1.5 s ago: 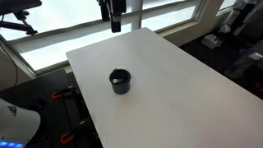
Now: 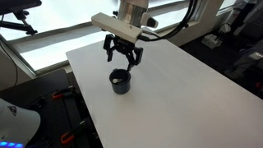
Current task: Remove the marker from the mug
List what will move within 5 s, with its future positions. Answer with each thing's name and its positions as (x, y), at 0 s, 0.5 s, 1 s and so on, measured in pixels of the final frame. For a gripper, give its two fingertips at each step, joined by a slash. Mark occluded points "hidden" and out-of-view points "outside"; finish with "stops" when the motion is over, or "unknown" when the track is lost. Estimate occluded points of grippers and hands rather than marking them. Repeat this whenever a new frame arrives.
gripper: (128, 71)/(110, 61) (129, 72)/(112, 63) (129, 73)/(113, 64) (129, 77)/(115, 68) (129, 80)/(118, 73) (131, 80)/(117, 71) (128, 72)/(115, 63) (120, 77)/(110, 69) (122, 82)/(110, 71) (120, 83)/(111, 75) (118, 84)/(110, 76)

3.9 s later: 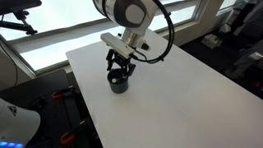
marker with white end: (117, 80) (117, 80) (117, 80) (116, 81) (116, 81) (116, 81) (116, 81) (116, 81) (115, 78) (115, 73) (123, 73)
gripper: (120, 80)/(109, 71) (120, 83)/(112, 75) (119, 84)/(110, 76) (119, 82)/(110, 74) (120, 79)/(112, 72) (120, 82)/(113, 76) (118, 82)/(116, 80) (117, 83)/(115, 80) (117, 80)/(114, 77) (115, 74)/(112, 71) (112, 68)/(109, 65)

